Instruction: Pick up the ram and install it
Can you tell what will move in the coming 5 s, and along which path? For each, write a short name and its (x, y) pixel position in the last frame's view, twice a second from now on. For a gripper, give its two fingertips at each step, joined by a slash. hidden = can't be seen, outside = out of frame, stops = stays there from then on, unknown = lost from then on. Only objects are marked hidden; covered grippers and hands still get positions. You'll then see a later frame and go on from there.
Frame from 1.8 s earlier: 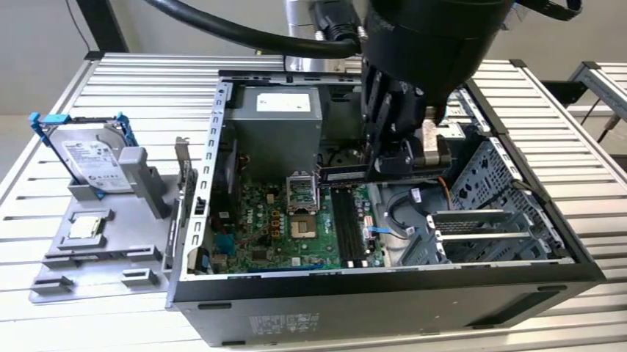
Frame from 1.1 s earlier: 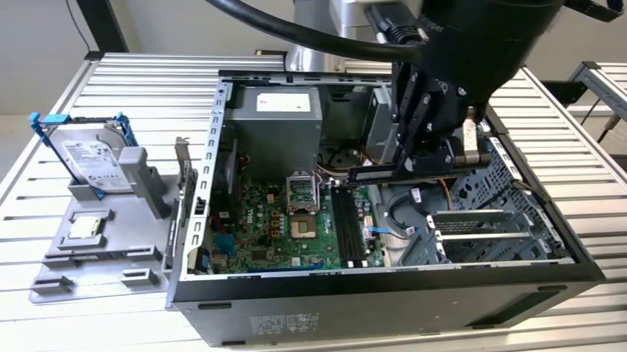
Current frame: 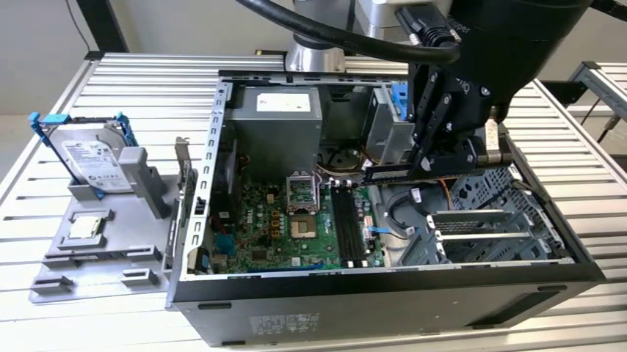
RAM stick: (430, 172) (427, 166) (421, 154) (414, 138) (409, 127) (405, 115) (402, 109) stops
gripper: (416, 172)/(416, 172) (415, 168)/(415, 168) (409, 154)/(409, 154) (403, 139)/(403, 139) (398, 125)/(398, 125) (393, 113)/(393, 113) (391, 109)/(391, 109) stops

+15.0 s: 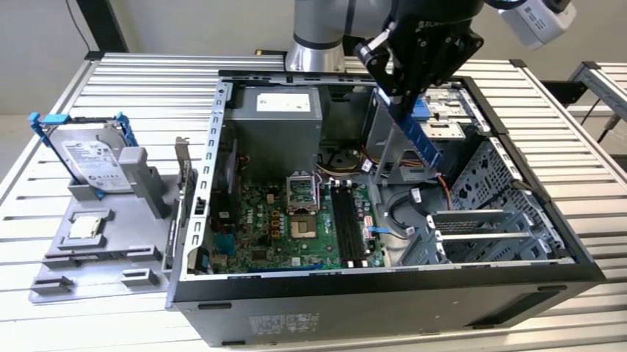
RAM stick: (408, 126) (405, 127) (402, 129) (400, 130) (403, 133) (407, 137) (410, 140) (409, 146) (407, 153) (405, 159) (404, 164)
gripper: (399, 114)/(399, 114) (399, 115)/(399, 115) (398, 115)/(398, 115) (391, 116)/(391, 116) (394, 116)/(394, 116) (402, 120)/(402, 120) (402, 124)/(402, 124) (401, 129)/(401, 129) (400, 134)/(400, 134) (398, 139)/(398, 139) (397, 142)/(397, 142)

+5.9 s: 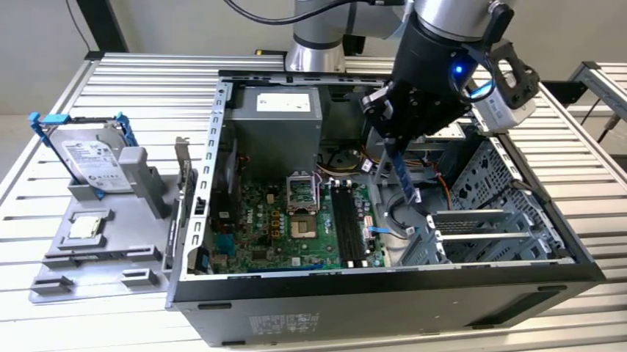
RAM stick: (401, 173) (399, 176) (398, 180) (395, 183) (394, 184) (392, 185) (388, 187) (383, 190) (375, 194) (372, 198) (370, 201)
gripper: (393, 152)/(393, 152) (392, 156)/(392, 156) (390, 161)/(390, 161) (388, 165)/(388, 165) (389, 168)/(389, 168) (387, 169)/(387, 169) (386, 173)/(386, 173) (376, 175)/(376, 175) (372, 179)/(372, 179) (370, 183)/(370, 183) (369, 187)/(369, 187)

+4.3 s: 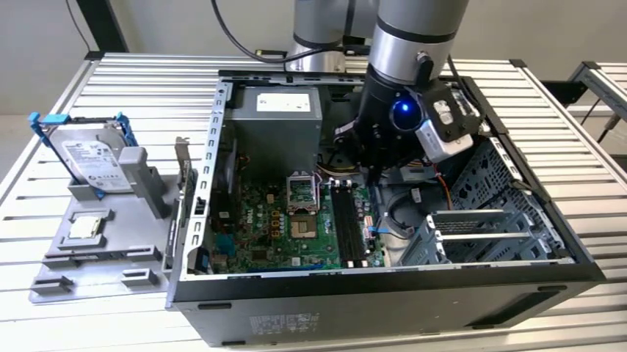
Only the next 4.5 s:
RAM stick: (372, 196) (371, 200) (368, 205) (364, 211) (363, 213) (362, 215) (361, 217) stops
gripper: (370, 181)/(370, 181) (369, 185)/(369, 185) (368, 191)/(368, 191) (365, 197)/(365, 197) (362, 199)/(362, 199) (360, 202)/(360, 202) (359, 205)/(359, 205) stops

